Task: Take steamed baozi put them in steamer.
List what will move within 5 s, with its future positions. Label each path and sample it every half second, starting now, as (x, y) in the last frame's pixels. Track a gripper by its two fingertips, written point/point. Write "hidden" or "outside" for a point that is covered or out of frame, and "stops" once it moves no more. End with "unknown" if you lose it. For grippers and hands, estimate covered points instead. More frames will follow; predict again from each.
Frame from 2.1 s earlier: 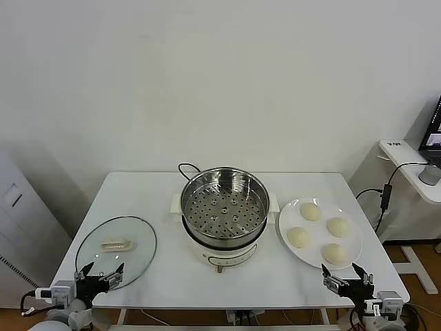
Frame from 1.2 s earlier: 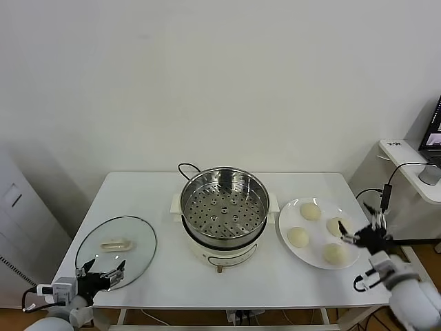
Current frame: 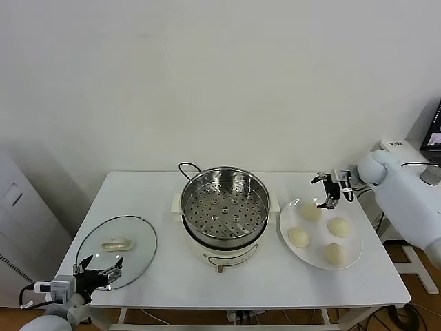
white baozi: (311, 212) (311, 211) (311, 211) (311, 209) (302, 188) (277, 165) (253, 173) (229, 181) (224, 187) (225, 192) (225, 192)
robot's right gripper: (312, 187)/(318, 208) (310, 197)/(318, 218) (309, 202)/(314, 218) (312, 206)/(315, 217) (294, 167)/(300, 178) (251, 152)/(261, 161) (222, 166)/(234, 172) (218, 182)/(230, 186) (216, 189)/(232, 194) (215, 180)/(239, 188) (256, 171)/(280, 185)

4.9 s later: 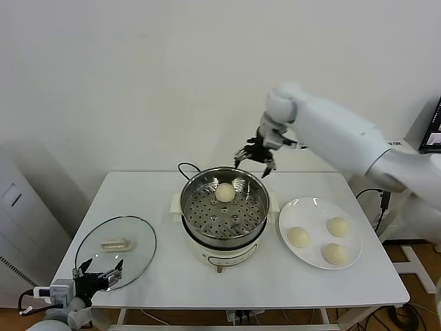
white baozi: (298, 237) (298, 237) (298, 237) (298, 237) (298, 237) (299, 230) (299, 217) (279, 199) (245, 177) (215, 195) (208, 207)
robot's right gripper: (247, 170)/(272, 181) (282, 179)/(298, 199) (294, 199)/(306, 221) (294, 214)/(303, 236) (294, 224)/(303, 244) (296, 232)/(300, 243) (299, 214)/(303, 225) (282, 178)/(286, 189) (236, 176)/(236, 188) (215, 194)/(214, 206) (208, 204)/(207, 216)

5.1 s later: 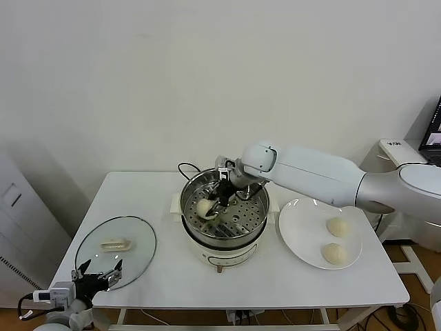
white baozi: (335, 254) (335, 254) (335, 254) (335, 254) (335, 254) (334, 254) (333, 254) (310, 234) (269, 205) (234, 187) (220, 217)
robot's right gripper: (208, 203)/(207, 218) (221, 185)/(220, 208) (287, 182)/(293, 206) (326, 213)/(338, 237) (333, 234)/(347, 258) (330, 241)/(340, 262) (331, 247)/(336, 258) (317, 208)/(323, 219) (266, 166)/(274, 175) (218, 189)/(229, 195) (212, 219)/(224, 221)

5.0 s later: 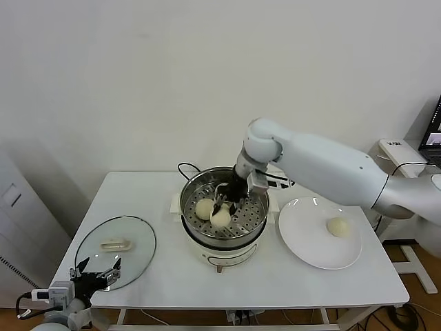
white baozi: (220, 217) (224, 228) stops
white baozi: (338, 227) (338, 227) (338, 227) (338, 227) (338, 227) (338, 227) (338, 227) (338, 227) (334, 221) (315, 194) (287, 173)
robot's right gripper: (212, 219)/(224, 221) (213, 230)/(232, 232) (220, 196)/(246, 203) (282, 164)/(304, 181) (319, 182)/(335, 202) (332, 202)/(344, 223) (336, 213)/(347, 234) (335, 217)/(342, 234) (338, 218)/(342, 229) (317, 188)/(321, 200) (284, 167)/(286, 180)

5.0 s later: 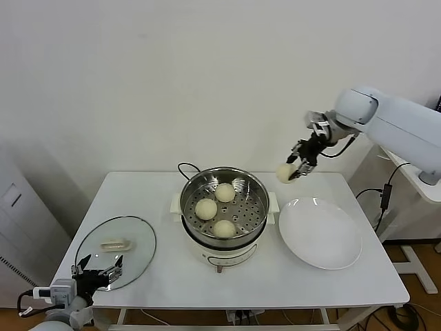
white baozi: (287, 173) (259, 182) (252, 194) (251, 200) (250, 205) stops
robot's left gripper: (92, 255)/(122, 255) (92, 255)/(122, 255) (93, 255)/(123, 255) (92, 255)/(122, 255) (91, 256)/(121, 256) (91, 253)/(121, 253) (88, 249)/(118, 250) (75, 240)/(106, 248) (83, 237)/(102, 253) (98, 240)/(107, 256) (106, 232)/(112, 248)
robot's right gripper: (284, 167)/(286, 180) (260, 177)/(261, 190) (254, 189)/(254, 202) (252, 195)/(252, 209) (249, 188)/(248, 211) (249, 156)/(241, 176) (284, 129)/(264, 141) (321, 157)/(298, 161) (341, 185)/(316, 186) (344, 195)/(319, 196) (349, 199)/(323, 199)

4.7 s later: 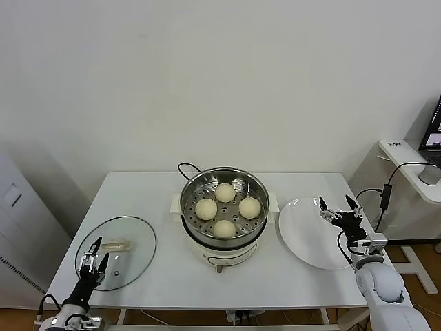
glass lid with white handle: (116, 252) (116, 252) (116, 252) (112, 240) (114, 218) (136, 194) (175, 187) (204, 192) (219, 199) (224, 202) (224, 203)
robot's left gripper: (102, 238)/(110, 254) (107, 228)/(114, 244) (111, 225)/(115, 236) (111, 226)/(112, 228) (106, 197)/(106, 198) (133, 170)/(133, 171) (172, 164)/(172, 165) (204, 169)/(205, 171) (219, 176)/(219, 178) (225, 179)/(225, 180) (222, 180)/(223, 181)
robot's right gripper: (346, 197)/(321, 197) (351, 199)/(326, 199) (357, 198)/(331, 199) (361, 196)/(335, 196) (362, 194)/(335, 194) (364, 192)/(337, 193) (365, 191)/(338, 192) (364, 191)/(337, 193) (366, 193)/(338, 194) stops

